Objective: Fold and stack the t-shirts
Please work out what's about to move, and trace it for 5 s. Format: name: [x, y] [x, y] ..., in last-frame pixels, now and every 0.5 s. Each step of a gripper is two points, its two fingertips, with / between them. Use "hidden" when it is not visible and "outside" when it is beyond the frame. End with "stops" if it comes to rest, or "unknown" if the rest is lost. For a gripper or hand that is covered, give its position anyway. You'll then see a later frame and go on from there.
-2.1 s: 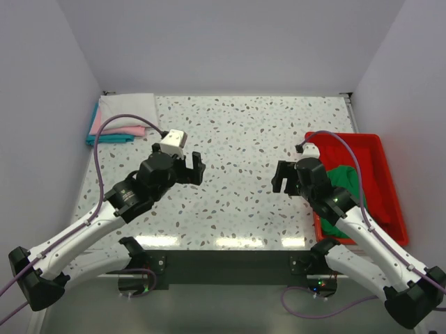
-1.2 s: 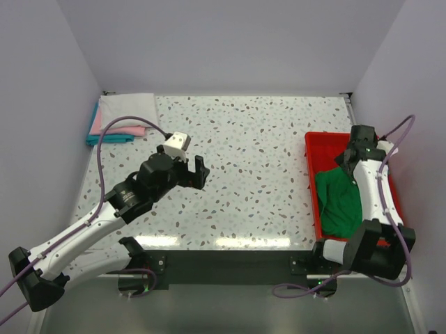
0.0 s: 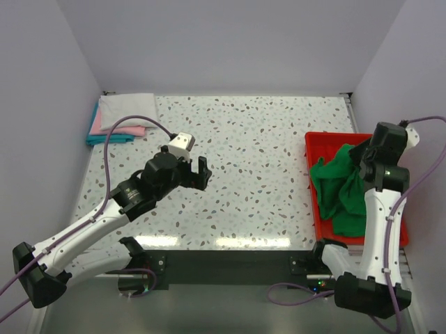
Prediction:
green t-shirt: [344, 189] [269, 144] [212, 173] [196, 207] [196, 207] [196, 207] [195, 206] [194, 206] [195, 204] [209, 171] [213, 156]
robot's left gripper: [188, 164]/[211, 171] [171, 158]/[197, 159] [152, 156]/[178, 151] [162, 193]/[180, 186] [176, 204]/[192, 198] [187, 200]/[191, 198] [181, 189]/[190, 186] [182, 208]/[194, 202] [186, 198]/[187, 197] [162, 141]/[162, 141] [127, 123]/[127, 123]
robot's right gripper: [356, 150]/[356, 150] [269, 108]/[269, 108] [227, 126]/[233, 125] [250, 187]/[265, 187] [236, 207]/[250, 205] [240, 206]/[255, 205] [252, 195]/[252, 195] [259, 183]/[259, 183] [261, 181]/[261, 181] [288, 140]/[288, 140] [320, 114]/[320, 114]

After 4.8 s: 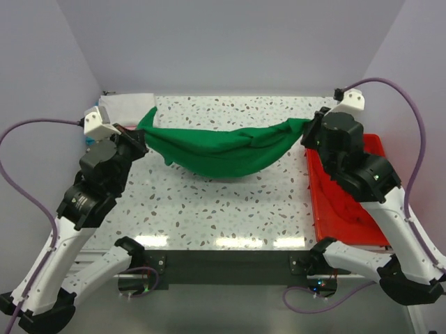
green t-shirt: [222, 148] [204, 165] [158, 118] [208, 135] [226, 141] [226, 141] [226, 141] [226, 141] [226, 141] [226, 141] [216, 145]
robot's left gripper: [142, 129]/[142, 129] [135, 120]/[135, 120] [115, 88]/[115, 88] [186, 166]/[192, 164] [171, 159]/[180, 153] [156, 175]/[163, 168] [158, 183]/[165, 176] [160, 185]/[167, 178] [160, 185]/[166, 179] [164, 178]/[164, 178] [138, 133]/[138, 133]
robot's right gripper: [308, 123]/[308, 123] [307, 96]/[307, 96] [224, 72]/[224, 72] [270, 86]/[274, 87] [242, 147]/[255, 148] [201, 193]/[210, 190] [181, 189]/[190, 187] [183, 187]/[193, 186] [185, 185]/[189, 184] [196, 186]/[196, 186] [253, 182]/[253, 182]

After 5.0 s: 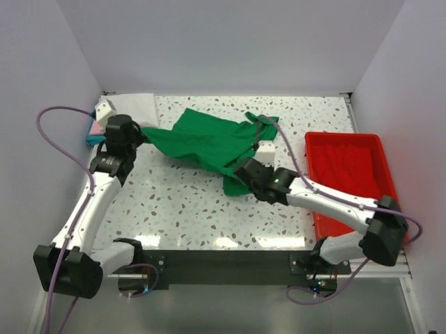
green t-shirt: [215, 145] [208, 135] [197, 146] [201, 94] [205, 42] [216, 94] [217, 139] [217, 142] [216, 136] stops
robot's left gripper: [135, 130]/[135, 130] [96, 101]/[96, 101] [73, 80]/[73, 80] [135, 55]/[135, 55] [95, 11]/[95, 11] [135, 130]/[135, 130] [141, 184]/[141, 184] [137, 176]/[137, 176] [138, 155]/[138, 155] [143, 147]/[143, 146] [143, 140]/[148, 133]
robot's right gripper: [259, 179]/[259, 179] [311, 128]/[311, 128] [337, 99]/[337, 99] [279, 53]/[279, 53] [317, 7]/[317, 7] [292, 143]/[292, 143] [288, 198]/[288, 198] [290, 170]/[290, 170] [283, 144]/[283, 144] [285, 140]/[285, 140] [281, 127]/[284, 127]

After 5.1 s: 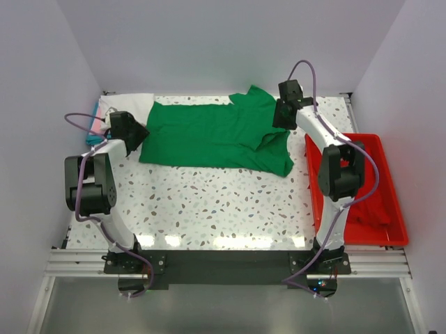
green t-shirt: [217, 133] [217, 133] [217, 133] [217, 133] [217, 133] [218, 133] [219, 133] [219, 135] [217, 144] [214, 154] [210, 168]
robot's left gripper: [140, 141]/[147, 131] [138, 160]/[146, 149] [138, 166]/[144, 157] [141, 168]/[145, 162] [143, 164]/[144, 164] [142, 162]/[142, 162] [138, 166]/[144, 157] [143, 166]/[148, 157] [145, 163]/[145, 163] [129, 191]/[129, 191] [122, 200]/[126, 186]
robot's right gripper: [278, 125]/[286, 127] [282, 148]/[293, 150] [280, 160]/[289, 162] [279, 162]/[287, 164] [279, 165]/[283, 166] [286, 164]/[286, 164] [292, 160]/[292, 160] [292, 160]/[292, 160] [292, 159]/[292, 159] [298, 173]/[298, 173] [297, 181]/[304, 183]

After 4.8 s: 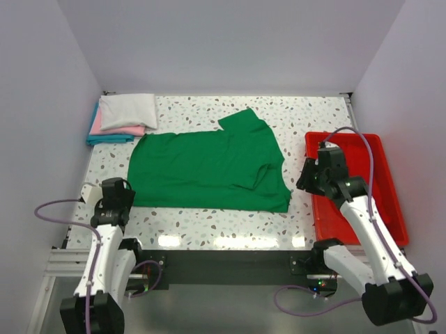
robot's left gripper: [124, 205]/[127, 192] [136, 181]/[140, 174] [136, 184]/[143, 174] [137, 175]/[142, 167] [140, 177]/[142, 174] [140, 174]/[140, 174] stops
robot's right gripper: [298, 183]/[307, 186] [262, 185]/[271, 186] [245, 181]/[256, 183] [246, 183]/[256, 185] [246, 183]/[256, 185] [244, 182]/[255, 184] [248, 185]/[260, 187] [248, 187]/[258, 189] [249, 183]/[255, 184] [250, 182]/[250, 182] [248, 170]/[248, 170]

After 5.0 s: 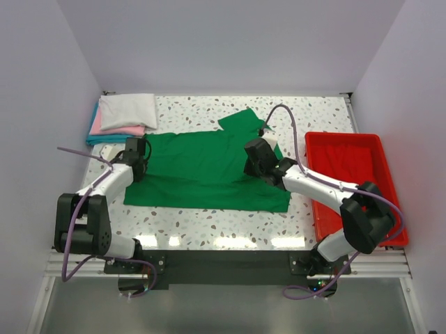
green t-shirt: [210, 168] [210, 166] [210, 166] [210, 166] [210, 166] [210, 166] [205, 170] [205, 171] [208, 177] [209, 182] [209, 182]
robot's left gripper: [138, 172]/[138, 172] [133, 173]/[134, 173] [129, 183]/[136, 167] [122, 189]/[131, 168] [126, 206]/[132, 193] [130, 196]/[130, 196] [125, 206]/[125, 206] [124, 207]/[124, 207] [120, 207]/[120, 205] [107, 189]/[117, 168] [124, 163]/[134, 153]
robot's right gripper: [248, 166]/[248, 166] [245, 157]/[245, 157] [236, 158]/[247, 159] [257, 156]/[270, 158] [263, 174]/[275, 177] [267, 187]/[280, 190] [269, 196]/[283, 200] [278, 204]/[278, 204] [287, 205]/[287, 205] [276, 185]/[293, 190] [247, 128]/[262, 130]

